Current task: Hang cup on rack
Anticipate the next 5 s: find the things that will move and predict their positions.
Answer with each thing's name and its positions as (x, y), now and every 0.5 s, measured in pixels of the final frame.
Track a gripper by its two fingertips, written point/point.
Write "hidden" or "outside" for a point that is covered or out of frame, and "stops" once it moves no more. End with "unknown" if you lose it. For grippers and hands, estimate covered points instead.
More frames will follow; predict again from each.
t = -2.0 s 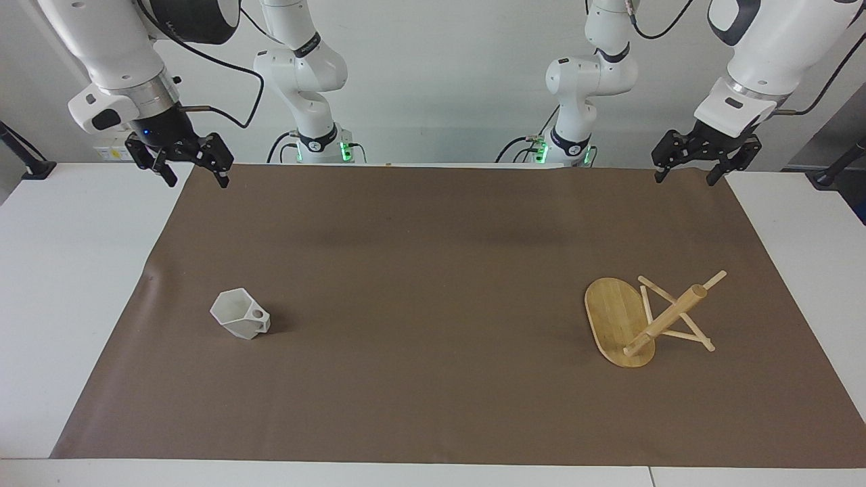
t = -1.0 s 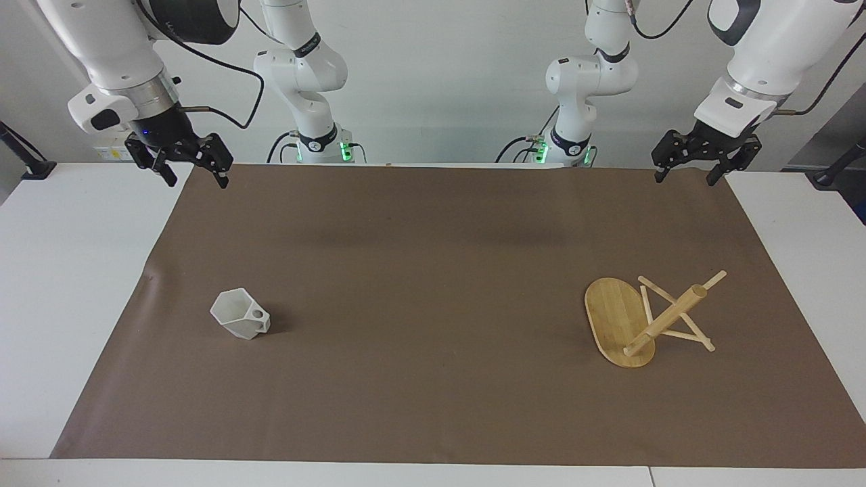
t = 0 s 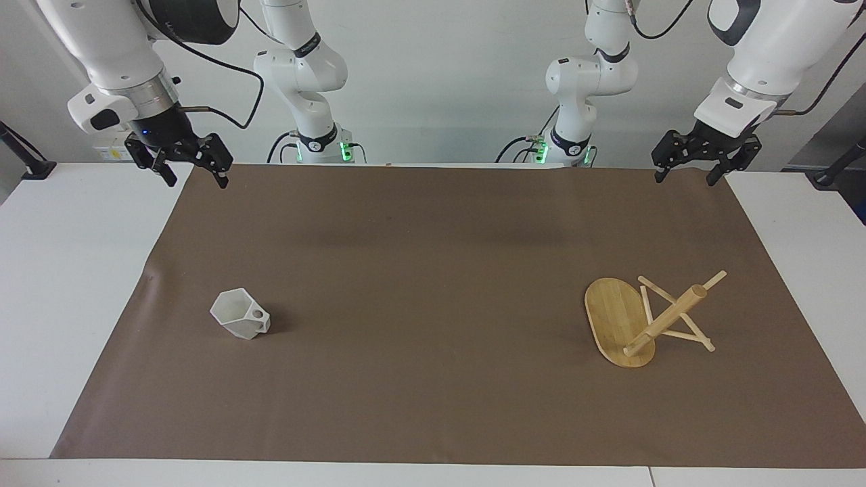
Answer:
robot's right gripper: (175, 183)/(223, 184) (175, 183)/(223, 184) (175, 183)/(223, 184) (167, 184)/(215, 186) (157, 231)/(205, 232) (172, 280)/(214, 285) (181, 295)/(220, 302) (188, 305)/(227, 312) (191, 306)/(227, 313) (192, 312)/(225, 318) (197, 314)/(228, 320)

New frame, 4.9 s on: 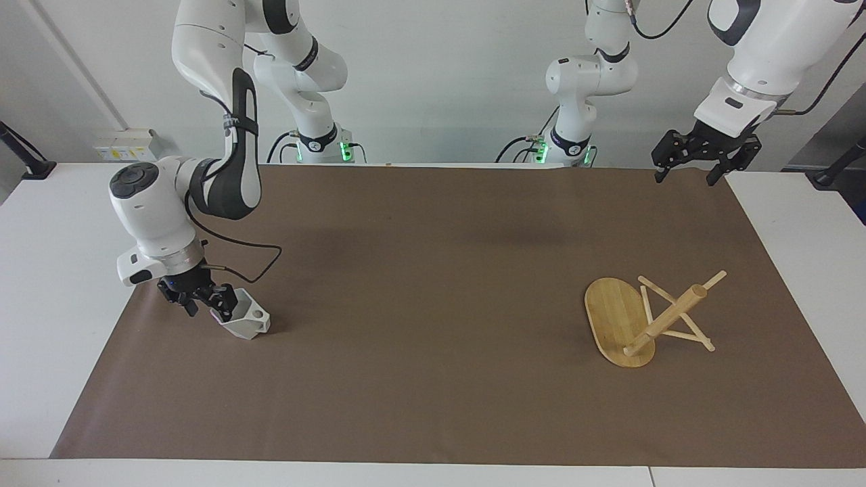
white hexagonal cup: (240, 314) (240, 314) (240, 316) (240, 318) (241, 319) (241, 319) (241, 320) (245, 323) (285, 320) (386, 302) (483, 253)
robot's right gripper: (195, 314)/(227, 320) (204, 317)/(227, 321) (211, 319)/(224, 321) (216, 319)/(224, 321) (216, 319)/(224, 321) (216, 319)/(224, 321) (217, 320)/(223, 321) (221, 320)/(223, 320) (254, 320)/(256, 320) (364, 310)/(366, 310) (458, 262)/(460, 261)

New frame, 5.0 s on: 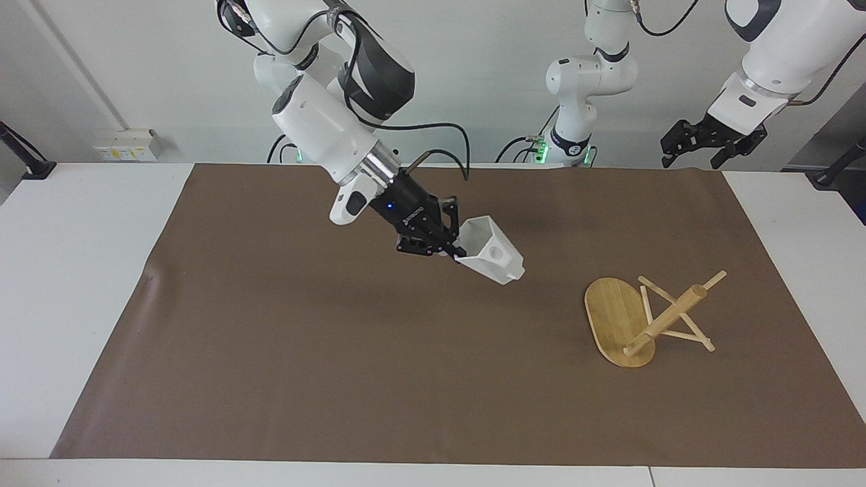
white hexagonal cup: (489, 249) (548, 189) (547, 181) (561, 164) (568, 154) stops
robot's left gripper: (668, 163)/(713, 164) (642, 163)/(670, 149) (632, 159)/(644, 133) (650, 164)/(642, 133) (661, 188)/(639, 154) (631, 190)/(610, 153) (613, 190)/(594, 154) (595, 186)/(579, 149) (585, 179)/(570, 143) (582, 179)/(568, 143) (577, 179)/(567, 151)
robot's right gripper: (464, 258)/(465, 257) (518, 199)/(519, 197) (520, 188)/(521, 186) (536, 174)/(537, 172) (544, 165)/(545, 163) stops

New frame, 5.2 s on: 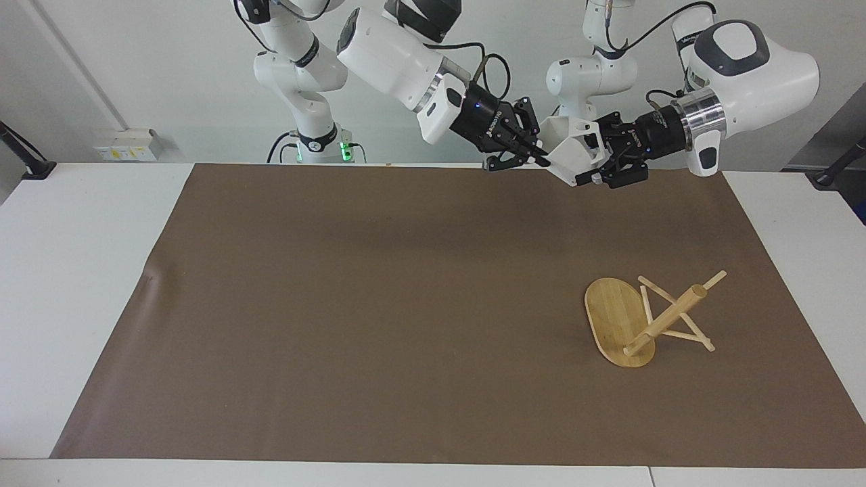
white hexagonal cup: (572, 152) (570, 149) (567, 151) (565, 158) (577, 186) (575, 224) (590, 246) (602, 268) (613, 281) (615, 287) (621, 291)
robot's left gripper: (578, 178)/(568, 151) (577, 177)/(567, 150) (575, 176)/(566, 150) (578, 184)/(570, 155) (598, 203)/(583, 173) (596, 235)/(573, 209) (612, 251)/(584, 228) (622, 270)/(592, 250) (635, 282)/(602, 264) (633, 287)/(601, 270) (640, 290)/(606, 273)
robot's right gripper: (548, 164)/(549, 162) (545, 169)/(551, 156) (529, 182)/(555, 136) (516, 193)/(545, 145) (433, 237)/(470, 198) (327, 254)/(372, 234) (281, 245)/(326, 236) (231, 232)/(276, 232) (212, 214)/(258, 216) (174, 204)/(219, 210) (162, 211)/(208, 218)

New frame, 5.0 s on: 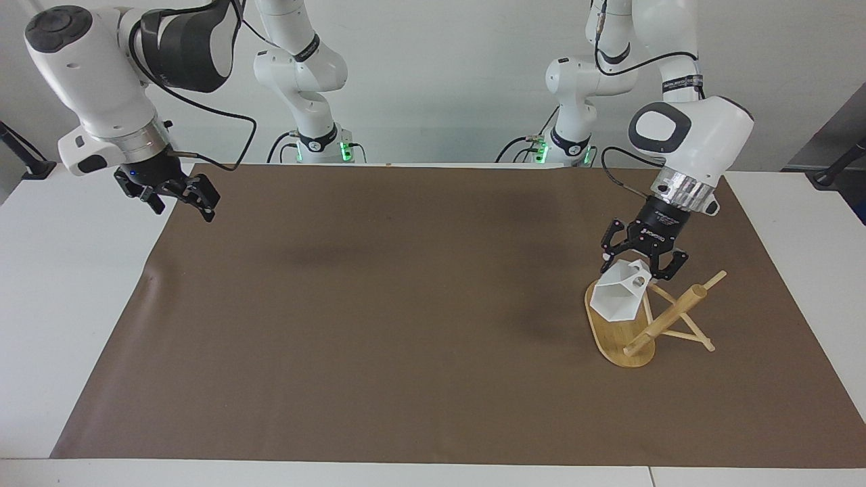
white hexagonal cup: (621, 291) (625, 295) (636, 298) (642, 300) (645, 314) stops
robot's left gripper: (639, 290)/(606, 273) (643, 294)/(610, 278) (653, 297)/(619, 281) (659, 297)/(624, 282) (671, 297)/(627, 278) (674, 292)/(630, 271) (686, 263)/(644, 238) (695, 232)/(664, 202) (710, 211)/(708, 185) (710, 195)/(739, 182) (686, 181)/(727, 172)
robot's right gripper: (162, 211)/(209, 218) (157, 202)/(206, 209) (158, 196)/(208, 202) (154, 184)/(204, 191) (152, 182)/(201, 189) (154, 182)/(203, 189) (154, 182)/(203, 189) (155, 182)/(203, 189) (160, 178)/(208, 185) stops

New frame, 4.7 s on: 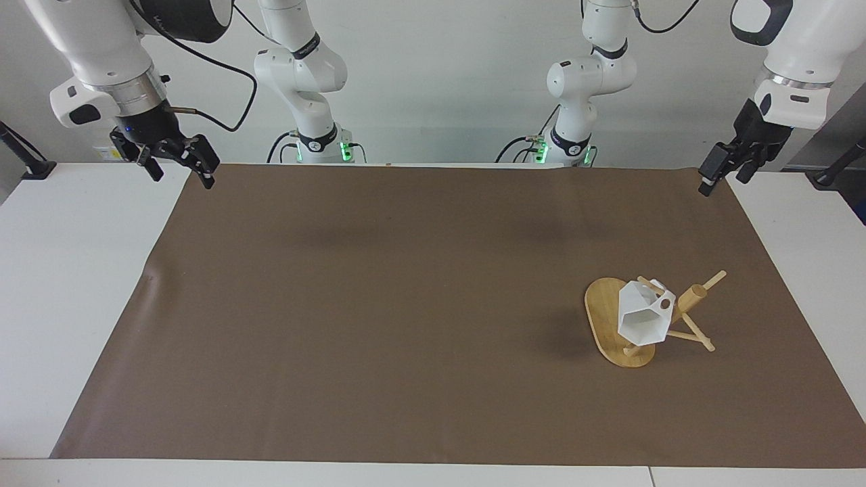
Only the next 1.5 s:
robot's left gripper: (707, 191)/(742, 180) (676, 173)/(720, 167) (669, 167)/(715, 163) (668, 163)/(714, 160)

